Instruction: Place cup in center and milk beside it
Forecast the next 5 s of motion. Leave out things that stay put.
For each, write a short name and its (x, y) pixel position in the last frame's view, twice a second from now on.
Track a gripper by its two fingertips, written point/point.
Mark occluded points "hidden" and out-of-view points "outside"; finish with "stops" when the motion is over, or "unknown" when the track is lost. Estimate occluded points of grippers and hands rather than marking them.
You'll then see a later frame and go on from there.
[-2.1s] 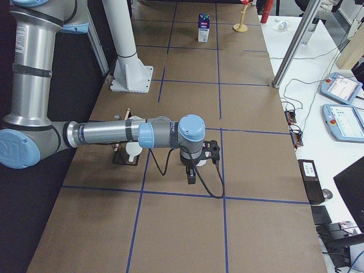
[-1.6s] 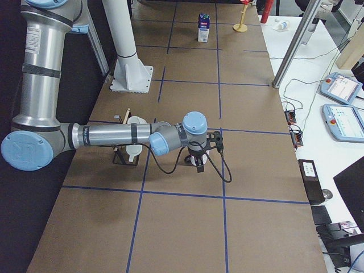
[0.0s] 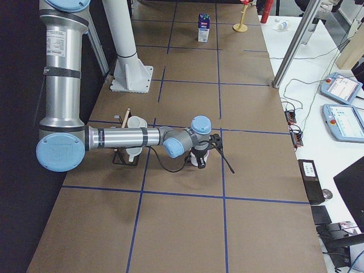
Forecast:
white mug with black handle: (198, 157) (204, 143) (210, 117) (213, 94) (211, 84) stops
robot's right gripper: (197, 156)/(200, 167) (202, 155)/(202, 155) (214, 122)/(214, 123) (213, 93)/(213, 94) (211, 86)/(211, 87) (210, 87)/(210, 87) (210, 84)/(209, 88) (220, 75)/(218, 85) (228, 87)/(229, 99) (222, 126)/(226, 141) (195, 159)/(200, 177)

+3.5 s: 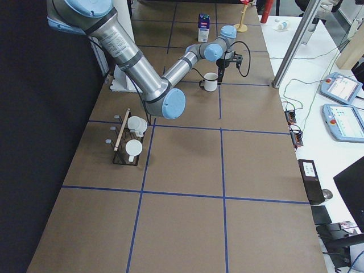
blue and white milk carton: (204, 28) (204, 28) (204, 28) (204, 28) (204, 28) (204, 28) (204, 28) (204, 28) (205, 31) (209, 41) (212, 50)
robot's left gripper: outside outside outside outside outside/(207, 4) (208, 7)/(207, 12) (207, 12)/(206, 17) (207, 17)/(205, 22) (208, 20)/(207, 23) (214, 22)/(214, 25) (216, 43)/(216, 46)
robot's right gripper: (221, 75)/(219, 85) (229, 89)/(229, 101) (220, 129)/(225, 144) (193, 160)/(198, 179) (183, 164)/(186, 183) stops

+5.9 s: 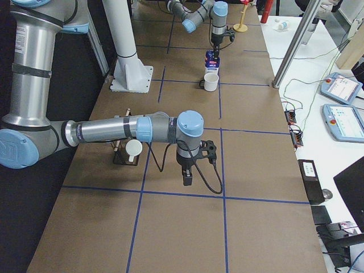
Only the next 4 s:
robot's left gripper: (216, 57)/(216, 61) (217, 50)/(218, 58) (223, 28)/(221, 35) (224, 1)/(221, 7) outside outside/(198, 0) stops

